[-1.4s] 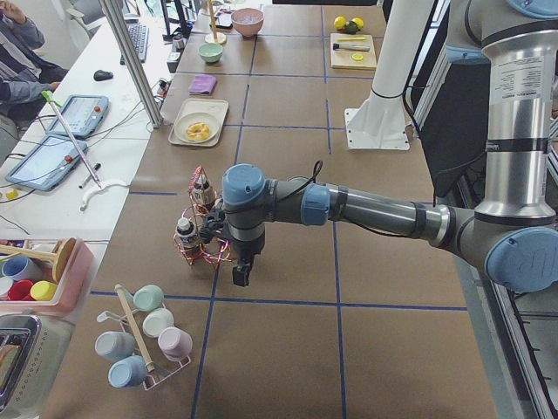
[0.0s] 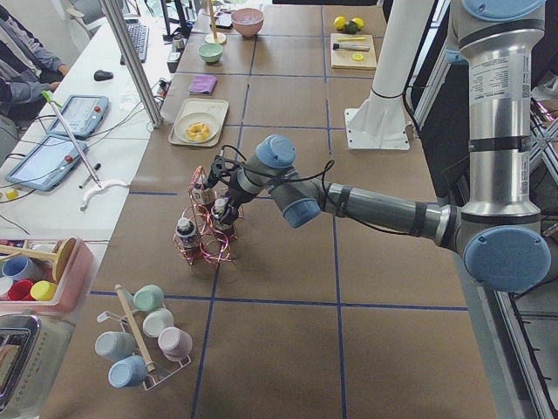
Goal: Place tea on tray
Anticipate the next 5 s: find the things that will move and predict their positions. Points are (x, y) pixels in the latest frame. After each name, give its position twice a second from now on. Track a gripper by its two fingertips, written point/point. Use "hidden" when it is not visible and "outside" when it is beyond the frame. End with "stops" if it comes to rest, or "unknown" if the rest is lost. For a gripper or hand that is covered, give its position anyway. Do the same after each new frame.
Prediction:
tea bottle with white cap: (223, 218) (223, 218) (223, 218) (223, 218) (223, 218) (223, 218) (223, 218) (218, 213) (215, 206) (221, 191) (233, 172)
robot's left gripper: (221, 222)/(228, 197) (220, 216)/(225, 195) (220, 214)/(224, 195) (220, 214)/(223, 198) (217, 213)/(220, 199) (216, 212)/(219, 200) (215, 207)/(217, 199) (208, 204)/(211, 195) (206, 197)/(208, 188) (208, 183)/(211, 173) (220, 161)/(222, 151)

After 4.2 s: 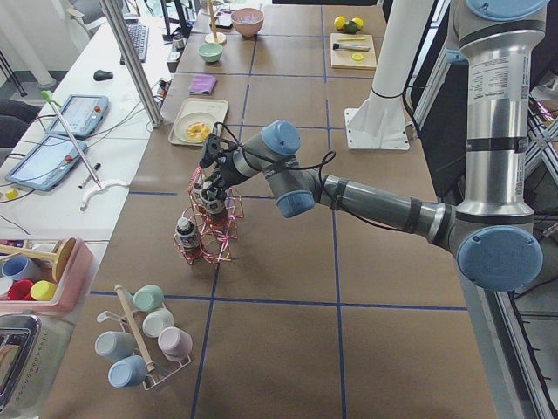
tea bottle with white cap: (214, 203) (226, 184) (237, 165) (244, 145) (249, 125) (253, 104) (255, 107) (257, 109) stops
robot's left gripper: (205, 193)/(207, 183) (212, 175)/(215, 165) (227, 153)/(228, 143) (235, 125)/(236, 117) (248, 100)/(248, 94) (251, 89)/(250, 83) (254, 91)/(253, 87) (256, 95)/(255, 89) (263, 95)/(263, 82) (264, 108)/(266, 94) (261, 153)/(263, 136)

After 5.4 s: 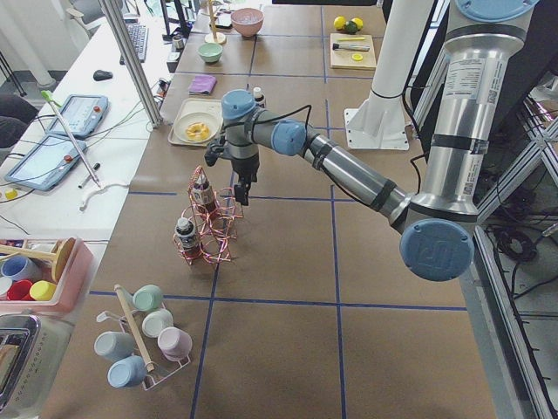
tea bottle with white cap: (259, 112) (259, 112) (259, 112) (259, 112) (259, 112) (259, 112) (259, 112) (259, 112) (259, 112) (255, 109) (250, 104)
robot's left gripper: (246, 205)/(254, 184) (243, 277)/(252, 249) (256, 298)/(263, 267) (254, 300)/(262, 269) (254, 300)/(261, 270) (254, 301)/(262, 270) stops
robot's right gripper: outside outside outside (268, 18)/(267, 12) (262, 42)/(263, 36) (256, 67)/(259, 59) (255, 89)/(258, 78) (256, 97)/(259, 87) (254, 97)/(256, 88) stops

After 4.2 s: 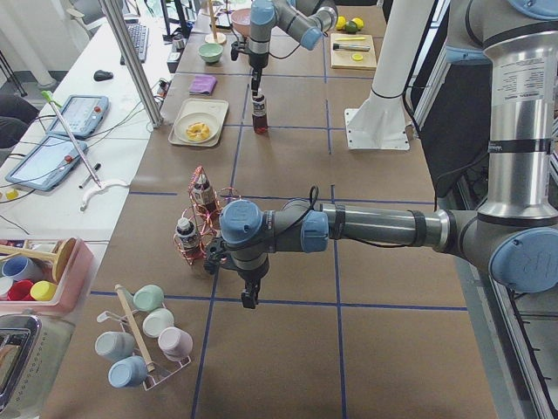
tea bottle with white cap: (259, 112) (253, 107) (248, 102) (236, 96) (218, 90) (210, 89) stops
robot's right gripper: (254, 97)/(256, 89) (254, 98)/(255, 91) (251, 94)/(252, 89) (224, 74)/(225, 69) (202, 69)/(203, 65) (200, 72)/(201, 68) (201, 76)/(203, 70) (199, 70)/(203, 59) (208, 48)/(212, 37) (236, 20)/(234, 11) (261, 4)/outside

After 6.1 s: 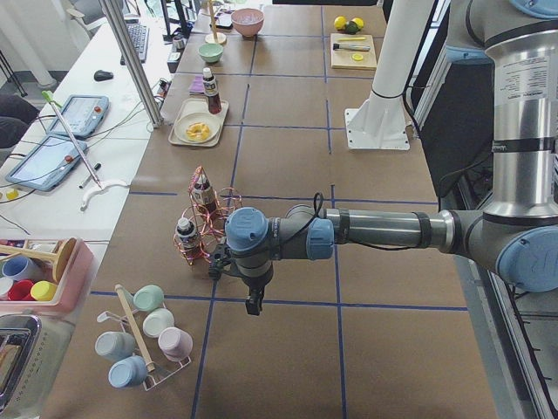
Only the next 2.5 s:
robot's left gripper: (258, 308)/(265, 277) (267, 313)/(273, 282) (272, 316)/(277, 284) (271, 316)/(277, 284) (269, 314)/(275, 282) (267, 312)/(273, 281)

